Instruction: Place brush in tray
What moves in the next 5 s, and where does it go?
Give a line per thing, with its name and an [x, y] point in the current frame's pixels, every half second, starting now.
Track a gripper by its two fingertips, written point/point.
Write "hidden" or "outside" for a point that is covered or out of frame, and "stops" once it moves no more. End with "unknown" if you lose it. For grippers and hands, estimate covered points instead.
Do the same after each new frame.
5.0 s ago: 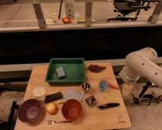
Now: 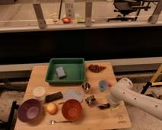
dish brush with black handle: [102, 104] [102, 102] [101, 100] [101, 98] [101, 96] [101, 94] [102, 92] [102, 93] [102, 94] [103, 95] [103, 95]
robot's right gripper: [113, 112]/[105, 96] [113, 112]/[104, 95] [113, 110]/[105, 96] [112, 107]/[107, 97] [111, 99]/[110, 98] [111, 92]/[110, 91] [112, 87]/[110, 84] [113, 95]/[107, 83] [115, 100]/[106, 84] [117, 101]/[108, 85] [116, 104]/[107, 87]

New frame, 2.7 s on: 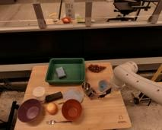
dish brush with black handle: [101, 93] [102, 92] [101, 94] [103, 95] [103, 95] [103, 95] [103, 95] [103, 96] [103, 97] [102, 98] [103, 95]
robot's right gripper: [111, 89]/[110, 88] [112, 90]/[109, 83] [115, 97]/[106, 82] [115, 100]/[106, 85] [116, 102]/[107, 86] [115, 104]/[107, 88] [114, 106]/[105, 90] [109, 107]/[101, 91] [108, 107]/[100, 91] [104, 104]/[100, 95] [102, 99]/[101, 98]

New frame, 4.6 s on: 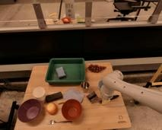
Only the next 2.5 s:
dish brush with black handle: [102, 98] [103, 95] [103, 92] [104, 89] [105, 86] [105, 83]
robot's right gripper: [104, 103]/[100, 95] [102, 99]/[101, 98] [104, 98]/[103, 97] [106, 95]/[105, 94] [109, 92]/[109, 91] [109, 84]/[109, 83]

